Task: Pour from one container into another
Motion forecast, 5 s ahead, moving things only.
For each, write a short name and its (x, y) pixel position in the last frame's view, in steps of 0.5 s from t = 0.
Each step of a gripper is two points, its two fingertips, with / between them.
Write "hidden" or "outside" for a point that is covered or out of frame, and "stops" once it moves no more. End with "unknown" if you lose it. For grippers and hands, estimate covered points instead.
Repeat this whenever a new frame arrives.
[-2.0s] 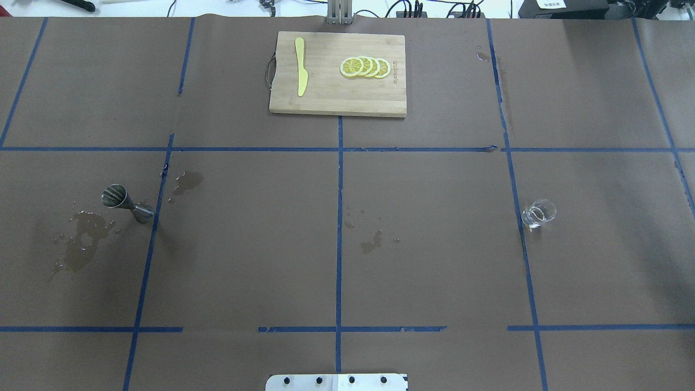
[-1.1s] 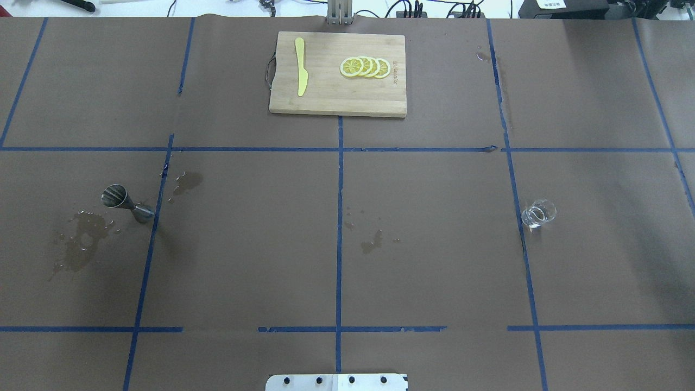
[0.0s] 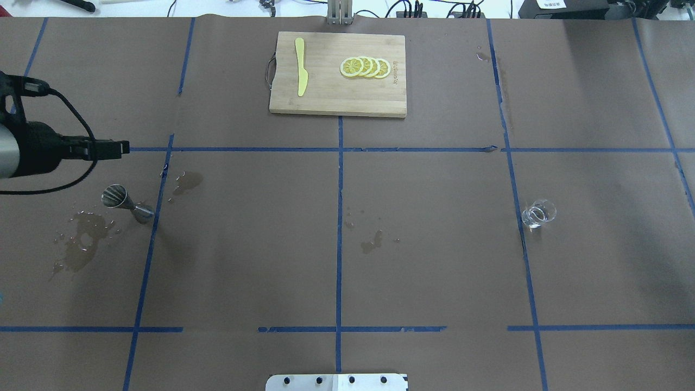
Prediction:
steel jigger: (128, 204) (128, 204) (128, 204) (128, 204) (128, 204) (128, 204) (128, 204) (128, 204) (129, 199) (130, 192) (131, 185)
robot's left gripper: (87, 140)/(128, 146) (95, 177)/(140, 175) (99, 201)/(141, 193) (92, 210)/(136, 205) (103, 214)/(145, 211) (114, 218)/(155, 215) (119, 212)/(156, 209) (112, 202)/(150, 198) (129, 196)/(152, 194) (136, 186)/(145, 185) (135, 176)/(144, 176)
robot's right gripper: outside outside outside (694, 148)/outside (694, 148)/outside (694, 149)/outside (693, 149)/outside (693, 150)/outside (693, 150)/outside (691, 151)/outside (681, 147)/outside

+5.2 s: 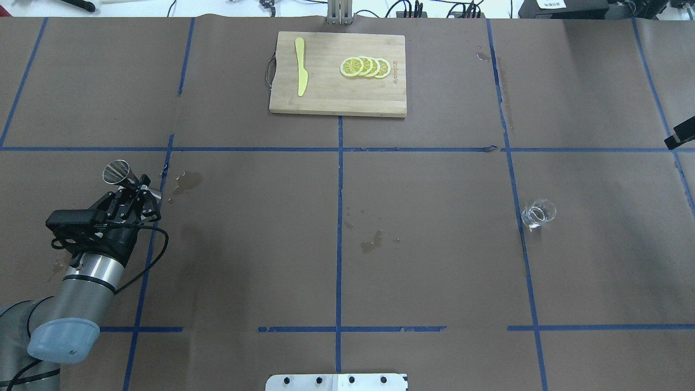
steel jigger: (131, 182) (171, 180) (193, 179) (201, 179) (206, 178) stops
robot's left gripper: (143, 176)/(152, 176) (179, 173)/(189, 175) (203, 172)/(213, 174) (211, 172)/(220, 174) (216, 171)/(225, 174) stops
robot's right gripper: (665, 146)/outside (568, 162)/(604, 155) (487, 204)/(526, 197) (490, 212)/(532, 214) (520, 215)/(561, 222) (522, 223)/(564, 227) (520, 229)/(562, 230) (518, 229)/(560, 230) (520, 221)/(562, 223) (523, 218)/(565, 220) (516, 215)/(556, 218)

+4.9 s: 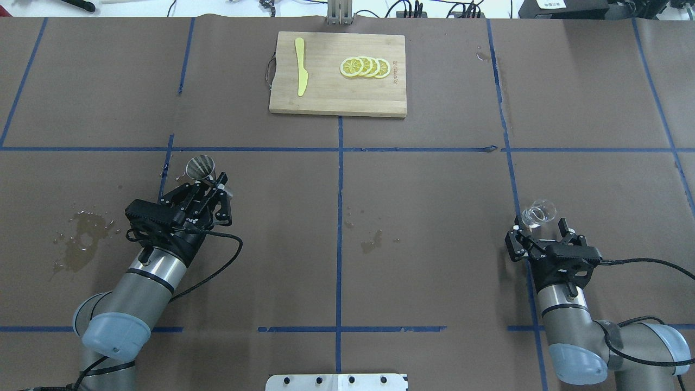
steel jigger: (208, 178) (208, 178) (208, 178) (210, 179) (234, 182) (288, 187) (307, 197) (323, 200) (327, 200) (331, 199) (336, 199)
small clear glass cup: (539, 214) (539, 214) (534, 211) (512, 200) (465, 186) (425, 181) (409, 182) (390, 183) (373, 185) (367, 181) (363, 175)
robot's left gripper: (217, 172)/(227, 175) (218, 172)/(227, 174) (217, 172)/(227, 174) (218, 172)/(228, 174) (236, 177)/(245, 181) (295, 183)/(304, 187) (314, 195)/(321, 201) (327, 193)/(335, 200) (332, 193)/(339, 199) (334, 193)/(341, 200) (342, 192)/(349, 199)
robot's right gripper: (517, 216)/(557, 218) (517, 213)/(555, 216) (521, 209)/(542, 210) (504, 201)/(526, 200) (450, 187)/(472, 183) (411, 182)/(434, 176) (394, 185)/(418, 176) (377, 187)/(402, 176) (360, 188)/(386, 177) (358, 188)/(382, 175) (359, 180)/(382, 165)

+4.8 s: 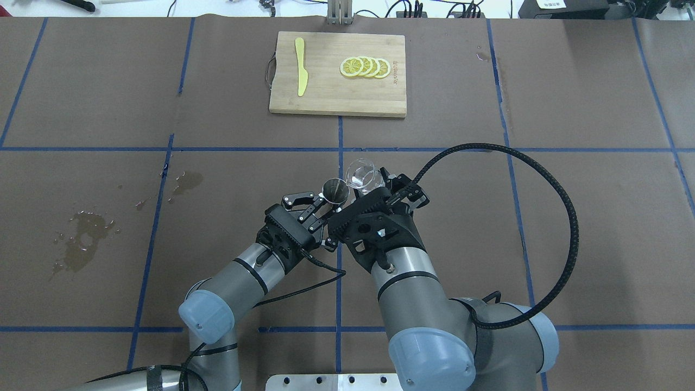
small clear glass cup: (364, 177) (363, 172) (362, 167) (364, 165) stops
robot's right gripper: (358, 184)/(382, 169) (361, 176)/(384, 160) (361, 173)/(382, 156) (364, 172)/(384, 154) (368, 171)/(386, 152) (372, 171)/(388, 150) (374, 170)/(387, 149) (375, 169)/(387, 147) stops

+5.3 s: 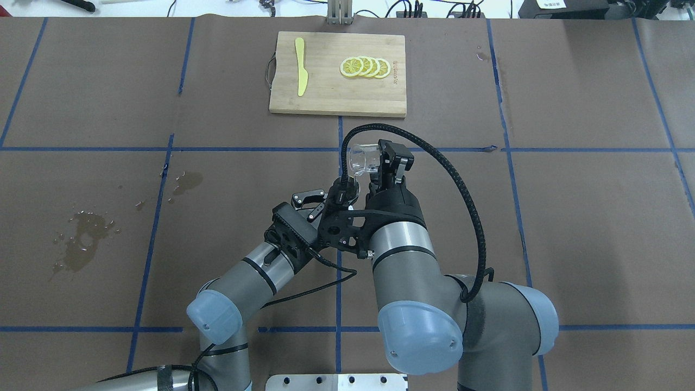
steel jigger: (345, 198) (345, 197) (318, 187) (266, 180) (193, 178) (119, 178) (48, 190) (48, 210) (45, 222) (48, 226) (53, 230)
small clear glass cup: (365, 160) (362, 158) (366, 151) (380, 149) (404, 154) (426, 157) (434, 156) stops
robot's left gripper: (351, 190)/(358, 197) (352, 189)/(359, 196) (338, 180)/(346, 187) (289, 163)/(298, 169) (213, 161)/(223, 166) (121, 166)/(131, 170) (59, 178)/(69, 180) (61, 200)/(69, 201) (57, 210)/(65, 211) (61, 215)/(70, 216) (66, 220)/(74, 221)
robot's right gripper: (374, 163)/(383, 140) (365, 162)/(380, 140) (361, 158)/(384, 140) (369, 157)/(396, 145) (393, 162)/(421, 155) (409, 165)/(436, 161) stops

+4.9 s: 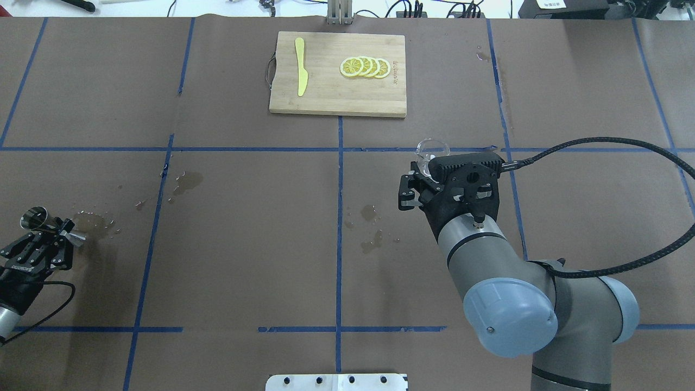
steel jigger: (52, 229) (56, 233) (58, 235) stops
robot's left gripper: (65, 219)/(74, 220) (67, 222)/(76, 224) (69, 225)/(78, 226) (71, 227)/(80, 228) (64, 227)/(86, 231) (54, 229)/(91, 236) (42, 230)/(79, 239) (40, 240)/(75, 253) (17, 251)/(50, 266) outside/(8, 280) outside

